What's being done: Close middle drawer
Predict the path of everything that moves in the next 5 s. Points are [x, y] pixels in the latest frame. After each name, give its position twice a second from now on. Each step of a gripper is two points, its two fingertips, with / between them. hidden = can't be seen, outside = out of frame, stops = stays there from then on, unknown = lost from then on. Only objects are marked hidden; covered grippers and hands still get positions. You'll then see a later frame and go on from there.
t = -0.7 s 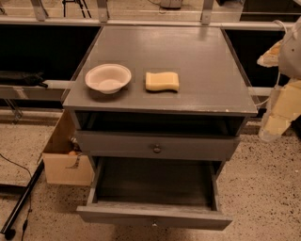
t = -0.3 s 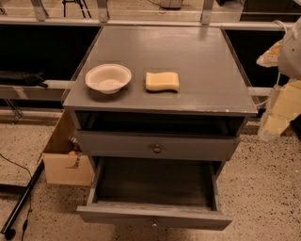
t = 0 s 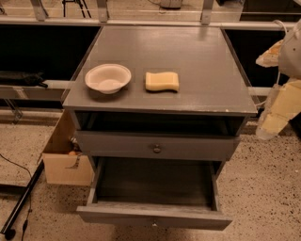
robot gripper: [262, 137]/[256, 62] [232, 165]/[239, 106] [217, 181]/[231, 129] [210, 191]/[227, 141] [197, 211]/[226, 165] [182, 226]/[222, 184] [170, 219]/[210, 179] [171, 222]/[209, 185] [172, 226]/[208, 190] [169, 236]/[205, 202] [168, 239]/[202, 209]

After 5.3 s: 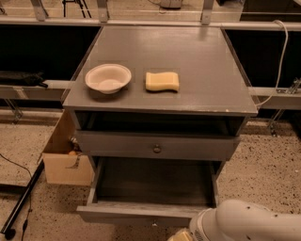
gray wooden drawer: [155, 192] [155, 192] [155, 192] [155, 191] [155, 187] [155, 187] [155, 184] [155, 177] [155, 169] [156, 166] [156, 166]
robot gripper: [166, 239]/[200, 213] [172, 233]/[203, 207] [177, 228]/[206, 204] [178, 227]/[206, 203] [177, 223]/[203, 201] [178, 222]/[205, 200] [174, 224]/[201, 196] [168, 219]/[196, 189] [169, 200]/[194, 175] [174, 195]/[196, 173] [169, 200]/[193, 175]

